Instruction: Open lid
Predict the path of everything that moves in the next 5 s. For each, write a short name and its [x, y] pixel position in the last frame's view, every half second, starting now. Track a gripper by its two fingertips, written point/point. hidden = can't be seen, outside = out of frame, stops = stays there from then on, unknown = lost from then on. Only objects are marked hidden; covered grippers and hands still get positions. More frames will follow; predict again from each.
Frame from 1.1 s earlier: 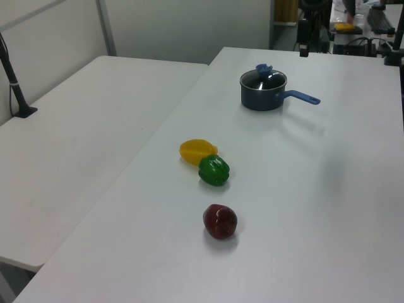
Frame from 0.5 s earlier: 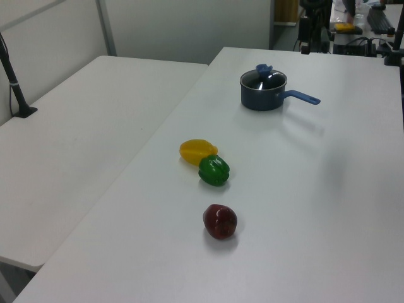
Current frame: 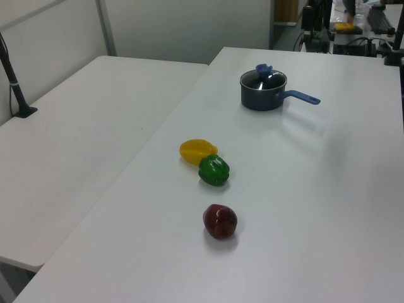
glass lid with blue knob: [263, 78] [263, 78] [263, 78] [263, 78] [263, 78] [263, 78] [262, 78] [262, 75] [276, 61] [312, 61] [314, 76]
black robot gripper: [307, 42]/[318, 32] [287, 39]/[301, 30] [273, 52]/[288, 43] [262, 69]/[277, 59] [259, 73]/[272, 63] [258, 74]/[269, 65] [258, 73]/[266, 67] [258, 69]/[266, 63] [272, 54]/[280, 49] [307, 56]/[314, 50] [310, 71]/[318, 65]

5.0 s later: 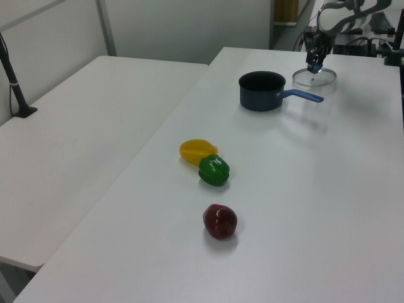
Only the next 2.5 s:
black robot gripper: [310, 71]/[318, 65] [308, 72]/[317, 66] [303, 68]/[317, 60] [284, 53]/[297, 44] [278, 53]/[290, 43] [288, 55]/[299, 44]

